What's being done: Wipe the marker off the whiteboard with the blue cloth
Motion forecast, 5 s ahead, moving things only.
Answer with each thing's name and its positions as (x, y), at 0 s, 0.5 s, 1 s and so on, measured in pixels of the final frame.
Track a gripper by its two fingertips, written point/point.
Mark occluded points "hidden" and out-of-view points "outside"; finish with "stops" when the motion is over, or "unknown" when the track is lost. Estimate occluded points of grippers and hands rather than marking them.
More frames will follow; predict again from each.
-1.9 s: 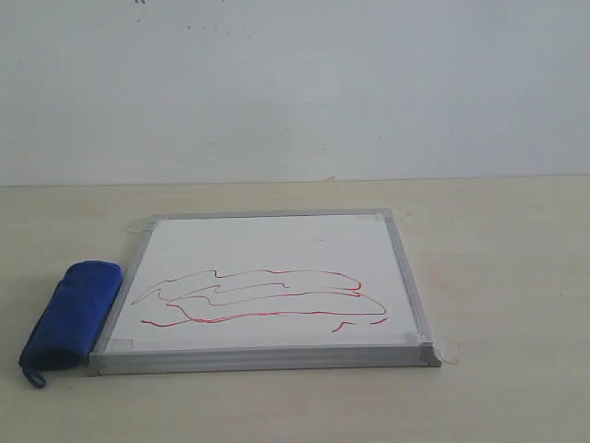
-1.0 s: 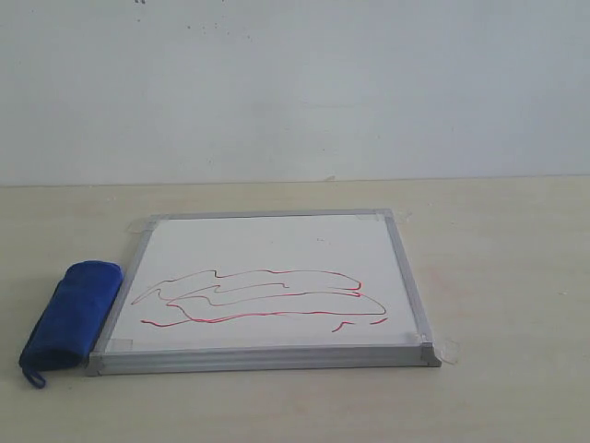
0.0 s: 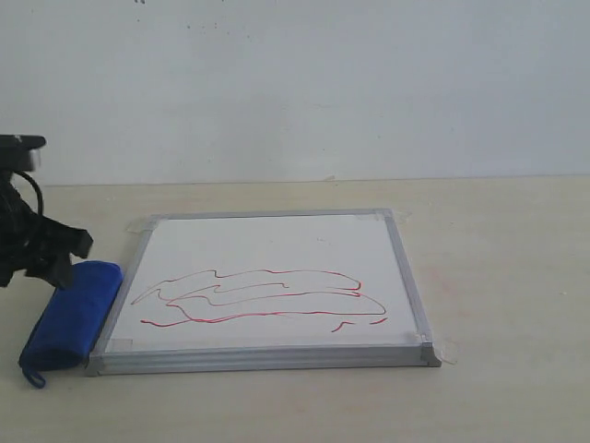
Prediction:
rolled blue cloth: (74, 315) (74, 315) (74, 315) (74, 315) (74, 315) (73, 312) (104, 308) (156, 304) (208, 301) (169, 282) (188, 274)
robot's left gripper: (9, 273)/(65, 278) (31, 289)/(106, 299) (33, 283)/(107, 293) (42, 302)/(114, 311) (32, 302)/(101, 309) (44, 312)/(100, 318) (67, 278)/(92, 281) (125, 298)/(148, 303) (203, 307)/(223, 317) (130, 278)/(152, 283) (213, 296)/(233, 307)

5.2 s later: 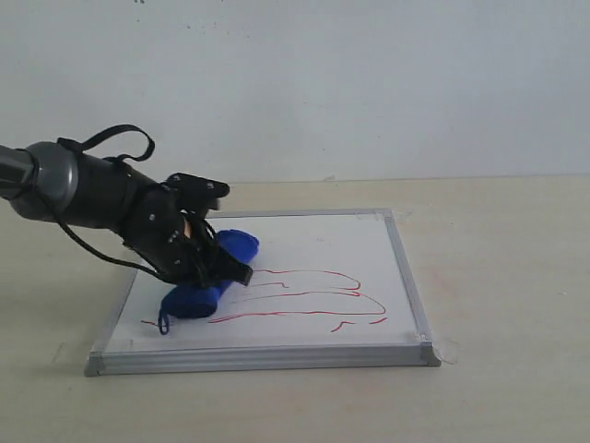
rolled blue cloth: (211, 274) (242, 281) (238, 278) (166, 271) (181, 289) (178, 294) (165, 294) (152, 294) (196, 303) (225, 308) (169, 290)
robot's left gripper: (198, 287)/(218, 294) (242, 292)/(260, 305) (219, 280)/(238, 290) (146, 271)/(166, 278) (165, 300)/(185, 310) (191, 319)/(211, 330) (149, 312)/(170, 319) (171, 313)/(192, 321) (196, 324)/(216, 336) (217, 321)/(237, 332) (150, 296)/(172, 302)

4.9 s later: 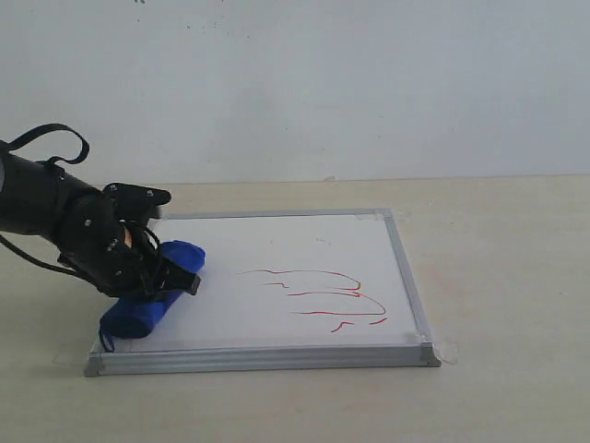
rolled blue cloth: (153, 290) (231, 292) (267, 305) (248, 295) (228, 285) (208, 276) (256, 292) (243, 281) (244, 273) (272, 278) (215, 263)
robot's left gripper: (142, 295)/(164, 300) (230, 305)/(249, 317) (255, 307)/(274, 319) (200, 284)/(218, 293) (276, 309)/(293, 325) (198, 279)/(217, 288) (245, 287)/(262, 299) (239, 283)/(257, 294) (221, 263)/(238, 275) (307, 293)/(323, 309) (211, 262)/(229, 272)

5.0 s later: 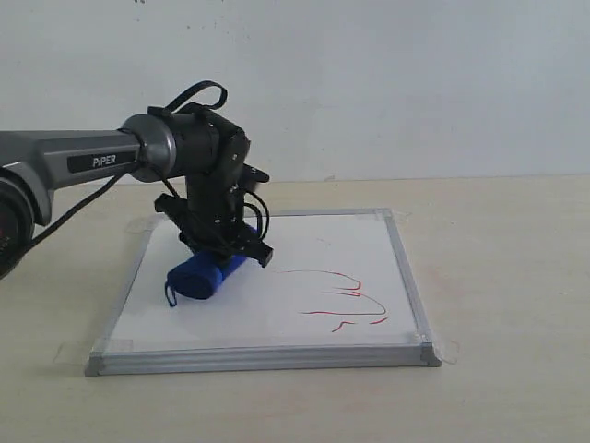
rolled blue cloth: (215, 263) (322, 290) (257, 267) (286, 275) (316, 284) (341, 290) (340, 284) (324, 274) (364, 293) (344, 276) (341, 280)
robot's left gripper: (211, 262)/(229, 272) (309, 285)/(326, 299) (256, 265)/(272, 277) (340, 299)/(356, 316) (251, 257)/(265, 272) (356, 295)/(372, 313) (275, 262)/(291, 274) (314, 273)/(331, 285) (363, 291)/(380, 307) (336, 274)/(352, 288) (287, 257)/(303, 268)

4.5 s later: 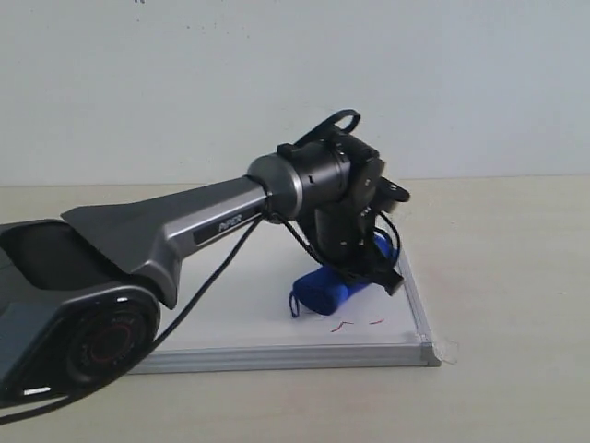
rolled blue cloth: (344, 276) (341, 280) (337, 283) (324, 308) (262, 308) (313, 310) (353, 312) (374, 315) (370, 309) (271, 275) (222, 269)
robot's left gripper: (336, 274)/(352, 288) (287, 257)/(303, 268) (335, 282)/(350, 298) (316, 305)/(333, 322) (256, 302)/(275, 315) (361, 326)/(382, 341) (247, 298)/(266, 311) (368, 332)/(388, 348) (382, 329)/(402, 344) (250, 271)/(269, 276) (218, 269)/(235, 277)

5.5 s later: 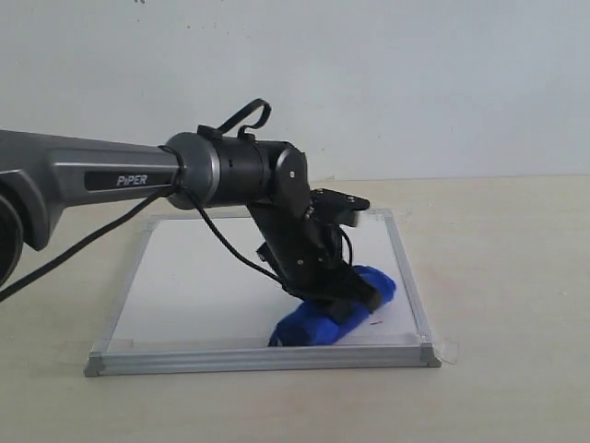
rolled blue cloth: (334, 309) (249, 277) (358, 307) (409, 302) (393, 284) (369, 298) (345, 312) (348, 317) (308, 298) (325, 304) (343, 310)
robot's left gripper: (324, 312)/(343, 322) (250, 281)/(269, 285) (359, 317)/(381, 322) (413, 310)/(437, 314) (387, 287)/(408, 296) (334, 268)/(352, 281) (340, 306)/(350, 327) (338, 311)/(347, 332) (304, 298)/(313, 318) (349, 318)/(357, 339) (293, 281)/(301, 301)

